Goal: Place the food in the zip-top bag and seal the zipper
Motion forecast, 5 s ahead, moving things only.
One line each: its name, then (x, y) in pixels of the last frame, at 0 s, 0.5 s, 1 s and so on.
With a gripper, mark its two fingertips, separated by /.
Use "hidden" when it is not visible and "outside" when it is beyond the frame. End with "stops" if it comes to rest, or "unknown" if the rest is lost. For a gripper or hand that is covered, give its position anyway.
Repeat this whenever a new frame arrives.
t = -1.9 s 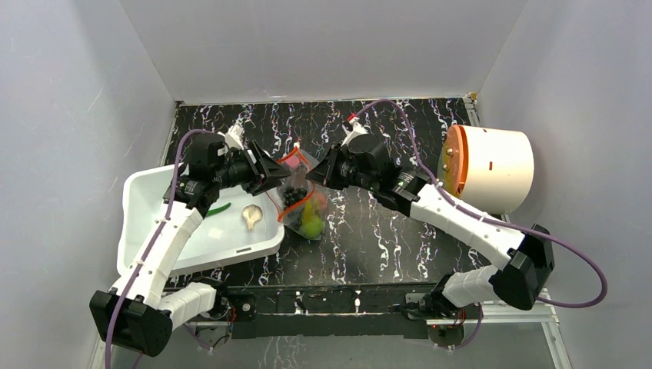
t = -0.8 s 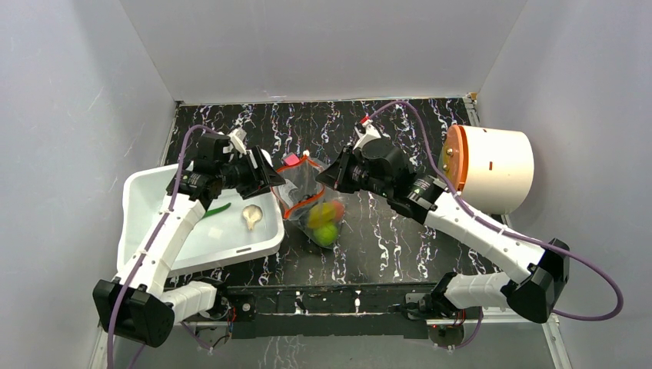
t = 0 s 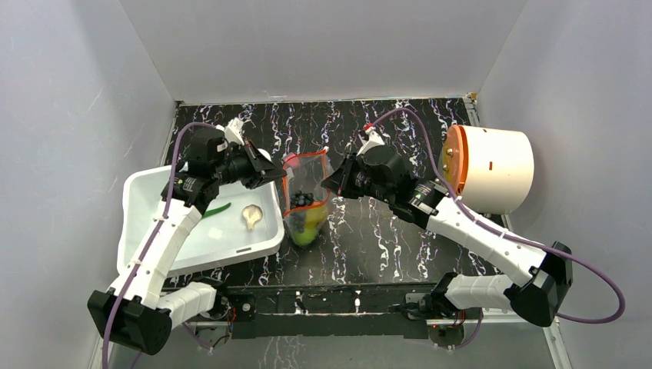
clear zip-top bag with orange zipper: (307, 198) (312, 195) (317, 198) (329, 201) (334, 203) (335, 203) (336, 203) (338, 204) (341, 205) stops
white plastic bin: (201, 214) (201, 214) (201, 214) (201, 214) (201, 214) (201, 214) (201, 214) (200, 214) (201, 211) (206, 206) (212, 202)
round green lime: (304, 233) (304, 227) (307, 230) (316, 235) (320, 237) (320, 237) (320, 238) (320, 239) stops
yellow starfruit: (315, 215) (319, 206) (325, 210) (336, 217) (341, 220) (341, 220) (342, 222) (343, 224) stops
dark grape bunch: (301, 202) (305, 199) (311, 201) (319, 211) (322, 215) (322, 215) (325, 215) (327, 215) (329, 217) stops
robot's left gripper: (286, 172)/(286, 172) (298, 182)/(298, 181) (266, 178)/(286, 169) (231, 198)/(260, 186) (209, 221)/(238, 207) (225, 213)/(248, 197) (262, 188)/(281, 178) (274, 195)/(282, 193) (278, 200)/(281, 200) (283, 210)/(286, 211) (278, 222)/(280, 224)
robot's right gripper: (323, 183)/(323, 183) (330, 185)/(330, 185) (338, 189)/(338, 189) (346, 191)/(346, 191) (350, 192)/(350, 192) (351, 194)/(351, 194) (358, 200)/(358, 200) (359, 200)/(359, 200) (363, 199)/(363, 199) stops

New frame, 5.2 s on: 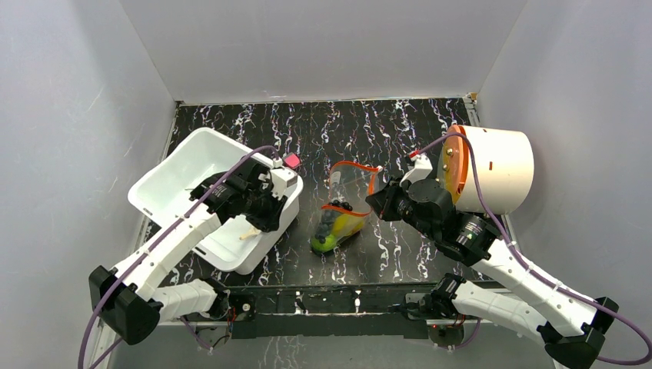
long green chili pepper: hidden (227, 187) hidden (227, 187) (227, 187) (227, 187) (227, 187) (225, 188) (220, 179) (230, 165) (257, 154)
robot's left gripper: (276, 225)/(278, 227) (271, 223)/(275, 228) (262, 202)/(280, 213) (240, 175)/(272, 175) (217, 173)/(230, 163) (215, 185)/(220, 178) (219, 190)/(223, 185) (222, 190)/(227, 184) (221, 188)/(222, 188) (211, 156)/(211, 155) (244, 145)/(245, 145)

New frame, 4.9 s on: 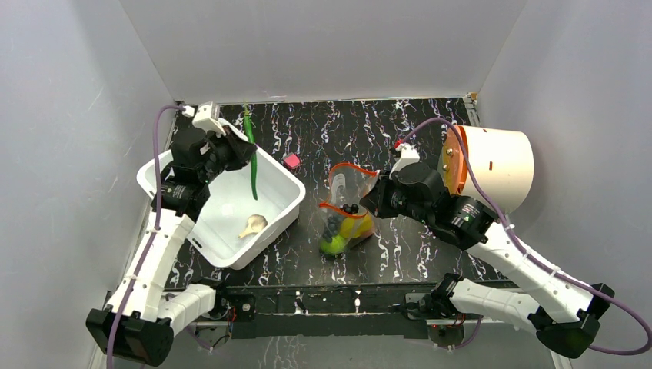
clear zip-top bag with orange zipper: (347, 209) (347, 210) (346, 211) (352, 218) (351, 219) (352, 219) stops
long green chili pepper: (252, 154) (296, 155) (334, 154) (357, 161) (354, 152) (350, 165) (347, 184) (352, 198) (349, 204) (347, 211) (345, 213)
round green lime: (332, 244) (332, 245) (332, 247) (336, 251) (339, 253) (344, 254) (351, 257) (354, 256) (357, 255) stops
yellow starfruit: (354, 227) (354, 228) (354, 229) (362, 235) (362, 232) (364, 230) stops
dark grape bunch: (338, 219) (338, 221) (337, 224) (342, 230) (342, 231) (343, 231) (344, 235) (343, 236) (346, 232) stops
orange-red peach: (366, 227) (366, 229) (368, 232) (373, 242) (375, 236) (377, 232) (380, 228) (375, 223) (375, 221) (376, 218) hidden
robot's left gripper: (254, 145)/(254, 145) (299, 151)/(300, 151) (339, 155)/(339, 155) (360, 165)/(360, 165) (354, 153)/(354, 153) (349, 172)/(350, 172) (348, 192)/(348, 192) (355, 202)/(355, 202) (354, 210)/(355, 212) (322, 186)/(335, 196) (311, 192)/(329, 204)

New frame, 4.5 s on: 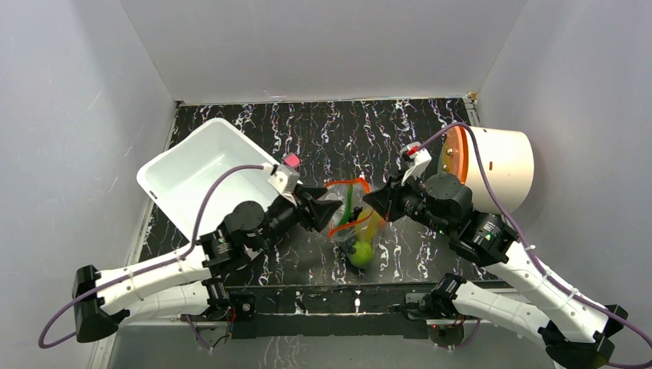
clear zip-top bag with orange zipper: (356, 222) (353, 224) (350, 226) (347, 228) (345, 215) (345, 201) (344, 196) stops
long green chili pepper: (346, 211) (345, 213) (343, 216) (342, 219) (344, 212) (347, 204) (350, 212) (349, 213) (349, 210) (350, 199) (352, 194)
round green lime: (360, 254) (361, 256) (362, 258) (362, 261) (350, 243) (338, 224) (332, 220) (328, 219) (327, 219) (331, 219) (334, 219)
yellow starfruit: (369, 226) (366, 228) (364, 229) (363, 230) (355, 213) (346, 195) (345, 194) (345, 194) (345, 194) (347, 196) (349, 199)
dark grape bunch: (349, 227) (349, 229) (349, 230) (349, 232) (339, 227) (328, 220) stops
robot's left gripper: (328, 190)/(340, 200) (311, 191)/(329, 202) (318, 190)/(332, 204) (334, 205)/(334, 205) (340, 185)/(340, 185) (343, 187)/(343, 187) (343, 186)/(343, 186) stops
robot's right gripper: (364, 196)/(364, 196) (364, 196)/(364, 196) (360, 201)/(360, 201) (358, 202)/(358, 202) (368, 189)/(370, 188) (366, 181)/(368, 181) (369, 181)/(374, 181) (376, 196)/(381, 196) (373, 201)/(376, 201) (378, 199)/(378, 199) (376, 175)/(376, 175)

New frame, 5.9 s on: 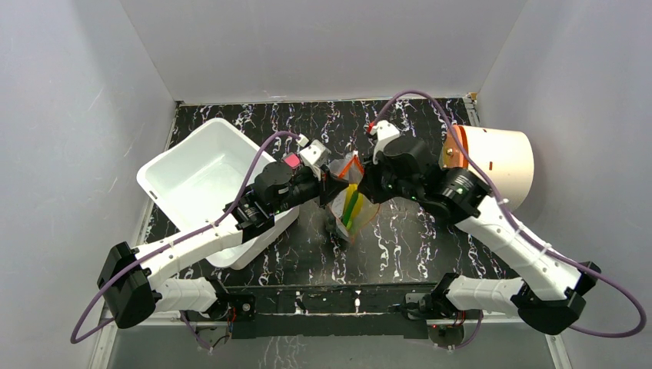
robot's right gripper: (359, 187)/(359, 187) (351, 182)/(351, 182) (355, 172)/(365, 170) (372, 184)/(377, 183) (376, 192)/(379, 192) (371, 186)/(371, 186) (366, 185)/(368, 184) (368, 188)/(374, 188) (364, 186)/(369, 186) (360, 183)/(364, 182) (348, 183)/(350, 183)

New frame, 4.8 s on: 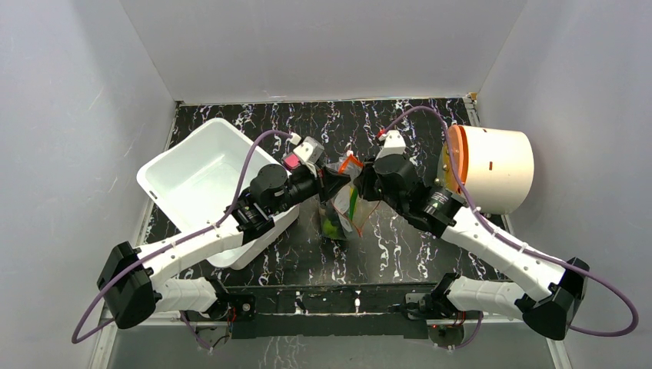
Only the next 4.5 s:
clear zip-top bag with orange zipper: (347, 199) (346, 201) (346, 200) (354, 199) (364, 198) (360, 204) (361, 204) (352, 200) (363, 207) (355, 202)
long green chili pepper: (352, 204) (346, 209) (350, 206) (357, 203) (367, 200) (364, 206) (365, 206) (353, 209) (368, 211) (359, 202)
round green lime: (332, 227) (330, 225) (332, 226) (353, 228) (381, 231) (380, 231) (383, 233) hidden (393, 240) (371, 232)
yellow starfruit: (352, 204) (352, 207) (353, 205) (366, 207) (384, 211) (377, 210) (380, 212) (361, 206) (384, 216) (371, 209)
dark grape bunch: hidden hidden hidden hidden (364, 213) (357, 215) (361, 215) (342, 219) (363, 222) (352, 212)
robot's left gripper: (350, 178)/(350, 178) (351, 181)/(351, 181) (349, 180)/(349, 180) (352, 181)/(352, 181) (350, 180)/(350, 180) (337, 171)/(343, 173) (323, 171)/(336, 178) (340, 187)/(344, 191) (352, 180)/(352, 180) (316, 172)/(333, 180)
robot's right gripper: (357, 180)/(359, 180) (345, 184)/(348, 183) (348, 180)/(356, 178) (374, 179)/(385, 176) (370, 191)/(370, 191) (373, 182)/(373, 182) (377, 181)/(377, 181) (372, 180)/(372, 180) (372, 185)/(372, 185) (378, 183)/(378, 183)

